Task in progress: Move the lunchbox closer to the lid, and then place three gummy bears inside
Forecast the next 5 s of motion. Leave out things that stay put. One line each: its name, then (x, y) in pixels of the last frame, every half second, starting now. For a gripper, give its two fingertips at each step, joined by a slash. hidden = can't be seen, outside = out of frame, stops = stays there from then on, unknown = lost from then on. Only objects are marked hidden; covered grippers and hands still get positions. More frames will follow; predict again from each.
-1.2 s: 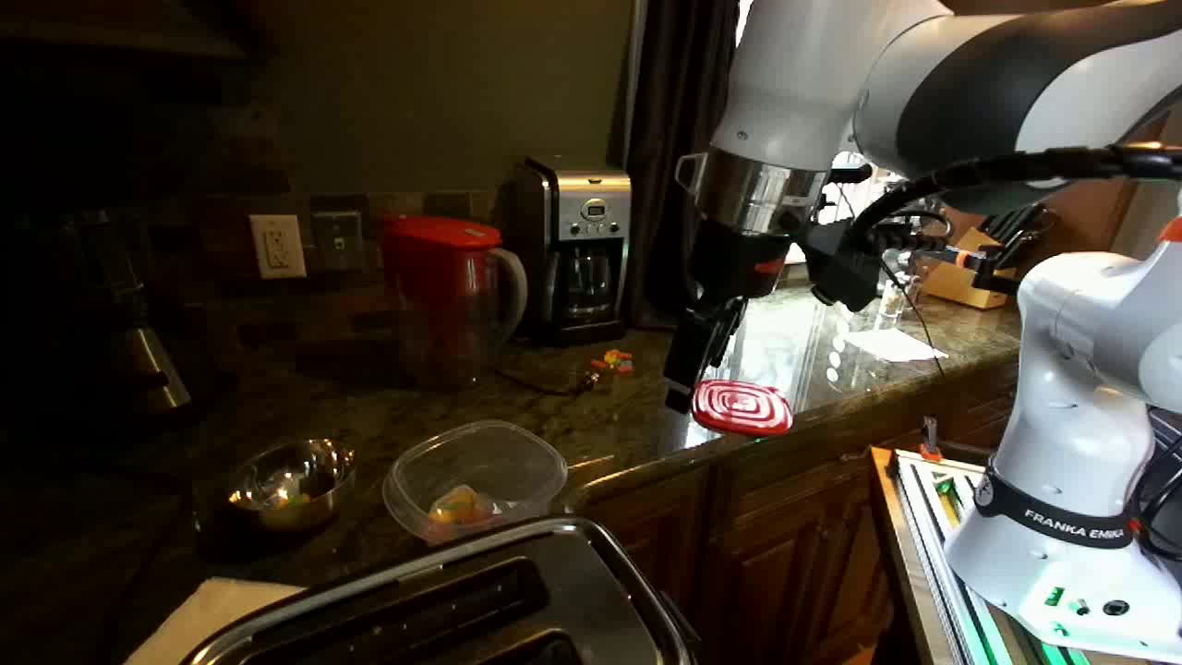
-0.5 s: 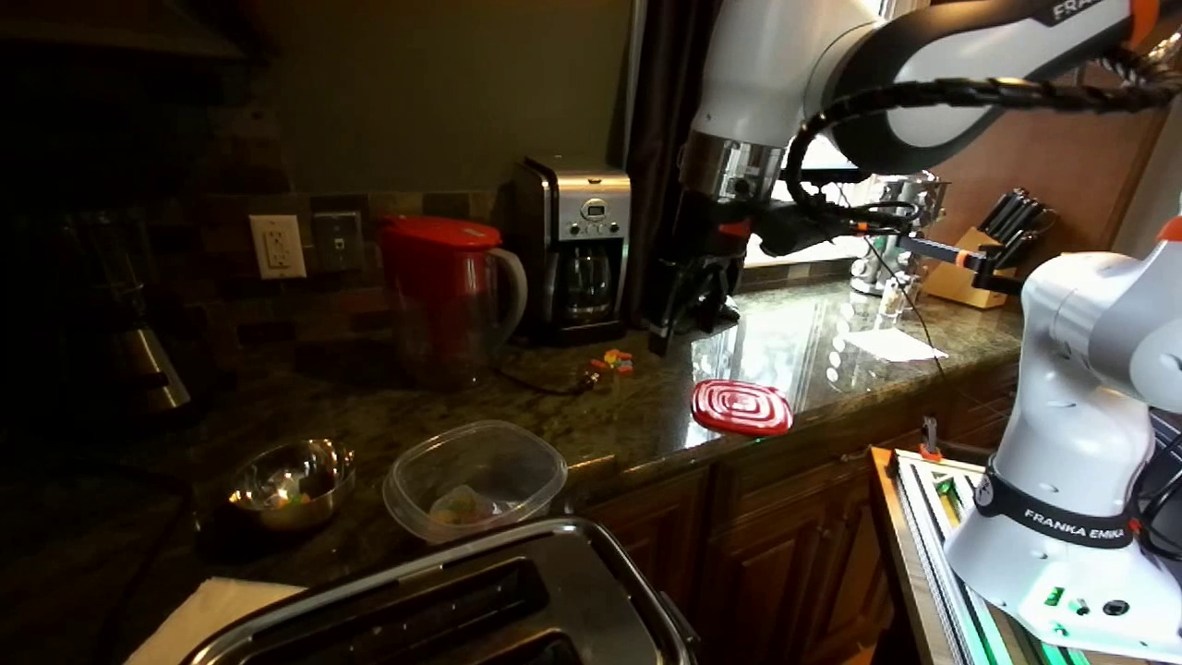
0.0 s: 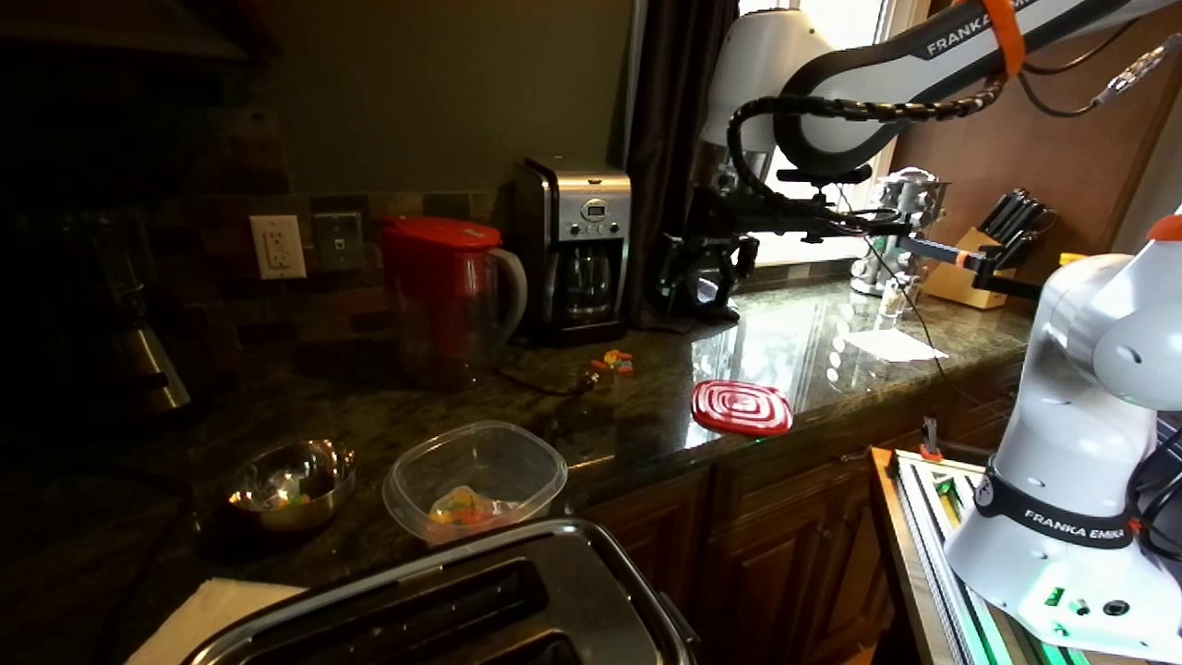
gripper: (717, 304)/(666, 310) (693, 336)/(635, 343) (624, 386)/(565, 407) (597, 414)/(552, 445) (581, 405)/(530, 436) (578, 396)/(525, 425) (578, 396)/(525, 424) (578, 396)/(525, 424) (571, 398)/(518, 425) (564, 423)/(520, 449) (546, 448)/(532, 458)

